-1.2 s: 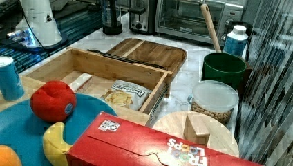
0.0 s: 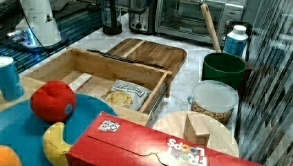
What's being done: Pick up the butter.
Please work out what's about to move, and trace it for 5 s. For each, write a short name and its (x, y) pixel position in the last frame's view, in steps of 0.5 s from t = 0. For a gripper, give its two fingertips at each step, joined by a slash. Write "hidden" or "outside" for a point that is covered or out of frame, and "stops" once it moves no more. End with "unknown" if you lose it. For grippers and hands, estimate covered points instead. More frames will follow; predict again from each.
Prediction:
black robot gripper: outside outside outside outside (77, 45)/(112, 50) (65, 58)/(96, 65) (58, 68)/(86, 76) (61, 75)/(88, 83) (64, 79)/(90, 87) (68, 81)/(90, 89) (73, 85)/(88, 92)

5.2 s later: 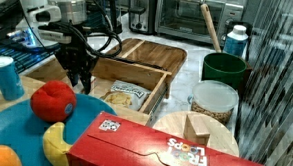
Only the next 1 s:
white and red butter stick: (83, 87) (78, 79) (70, 63)
black robot gripper: (75, 86)/(87, 94) (71, 77)/(84, 84) (65, 58)/(78, 66)

